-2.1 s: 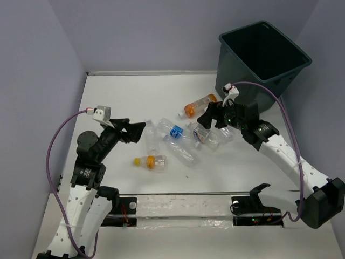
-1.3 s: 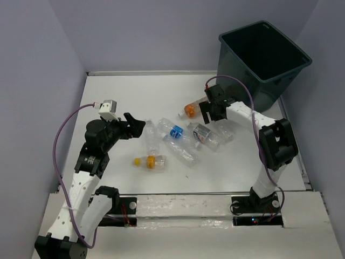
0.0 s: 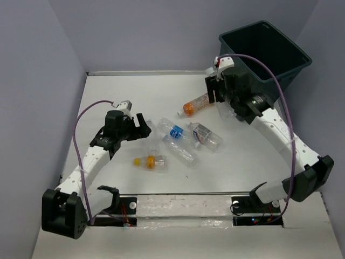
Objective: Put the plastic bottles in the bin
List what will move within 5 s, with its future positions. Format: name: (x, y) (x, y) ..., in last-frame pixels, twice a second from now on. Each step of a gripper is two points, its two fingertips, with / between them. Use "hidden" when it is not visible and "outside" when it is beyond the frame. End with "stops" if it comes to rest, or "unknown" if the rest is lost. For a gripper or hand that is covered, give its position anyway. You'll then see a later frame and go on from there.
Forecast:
clear unlabeled bottle: (219, 96) (256, 31) hidden hidden hidden hidden hidden hidden hidden hidden hidden
clear unlabeled bottle: (151, 138) (151, 138) (151, 138) (147, 135) (146, 116) (157, 122) (199, 82) (250, 25) hidden hidden hidden
orange bottle with white cap: (197, 105) (201, 107) (202, 110) stops
robot's left gripper: (135, 132)/(150, 130) (140, 134)/(155, 132) (145, 133)/(161, 132) (143, 137)/(154, 136) (140, 116)/(152, 117) (155, 127)/(164, 131) (150, 123)/(165, 131) (140, 122)/(157, 128) (131, 121)/(149, 124) (97, 120)/(116, 114) (96, 120)/(115, 114)
robot's right gripper: (211, 91)/(225, 86) (255, 5)/(275, 6) (250, 31)/(273, 32) (181, 106)/(193, 98) (170, 114)/(180, 110) (157, 115)/(165, 113) (164, 96)/(169, 95) outside/(288, 1) (251, 32)/(273, 33) (148, 149)/(153, 133) (146, 167)/(149, 150)

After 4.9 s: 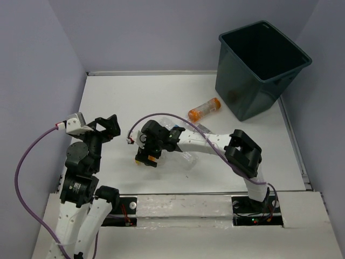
small bottle with yellow cap: (151, 158) (149, 153) (211, 62) (270, 60) hidden hidden hidden hidden hidden hidden hidden
clear unlabeled bottle: (181, 151) (181, 151) (181, 151) (181, 151) (181, 151) (180, 151) (178, 141) (183, 86) (271, 47) hidden hidden
robot's left gripper: (95, 120)/(114, 114) (96, 120)/(115, 114) (114, 121)/(131, 117) (144, 137)/(157, 133) (129, 115)/(146, 114) (122, 119)/(140, 118) (121, 119)/(139, 117) (130, 123)/(144, 117) (154, 133)/(166, 125) (159, 129)/(171, 120) (160, 127)/(170, 119)
robot's right gripper: (146, 165)/(149, 148) (146, 160)/(149, 150) (210, 54)/(223, 50) (269, 33)/(291, 39) (175, 131)/(182, 126) (176, 155)/(187, 147) (176, 162)/(181, 157) (189, 90)/(198, 86) (269, 35)/(290, 40) (229, 69)/(249, 68) (190, 121)/(205, 114)

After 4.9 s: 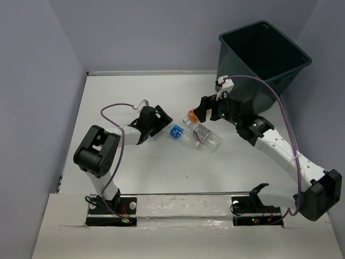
bottle with blue label: (178, 133) (170, 135) (175, 136) (181, 100) (238, 72) hidden hidden hidden hidden hidden hidden
bottle with dark and white label: (205, 136) (205, 136) (205, 136) (205, 136) (205, 136) (205, 136) (204, 136) (202, 136) (198, 132) (218, 60) hidden
robot's left gripper: (160, 128)/(171, 119) (153, 127)/(163, 120) (158, 125)/(169, 120) (150, 123)/(164, 118) (163, 133)/(178, 128) (183, 132)/(199, 129) (169, 127)/(186, 126) (146, 119)/(165, 120) (136, 123)/(155, 124) (154, 128)/(172, 130) (177, 117)/(195, 123)
robot's right gripper: (195, 109)/(211, 103) (183, 136)/(196, 128) (173, 144)/(184, 136) (181, 109)/(190, 104) (270, 30)/(284, 33) (253, 48)/(275, 50) (200, 129)/(216, 125) (195, 136)/(210, 131) (195, 143)/(202, 139) (239, 39)/(253, 39) (253, 41)/(274, 46)

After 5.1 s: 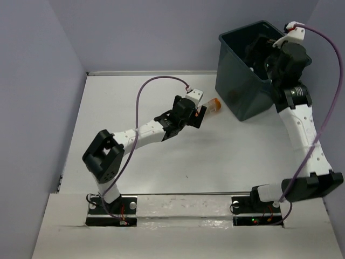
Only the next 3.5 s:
orange bottle with white cap: (203, 110) (203, 111) (201, 112) (199, 120) (204, 126) (228, 85) (257, 54) hidden
robot's left gripper: (183, 110)/(200, 117) (196, 106)/(208, 116) (190, 114)/(199, 121) (193, 123)/(202, 130) (200, 134)/(208, 143) (168, 123)/(183, 131) (122, 131)/(138, 132) (128, 132)/(146, 134)
robot's right gripper: (246, 46)/(268, 51) (214, 97)/(230, 97) (218, 100)/(234, 98) (209, 114)/(222, 113) (204, 120)/(209, 118) (219, 75)/(229, 74) (276, 26)/(295, 33) (259, 29)/(280, 33)

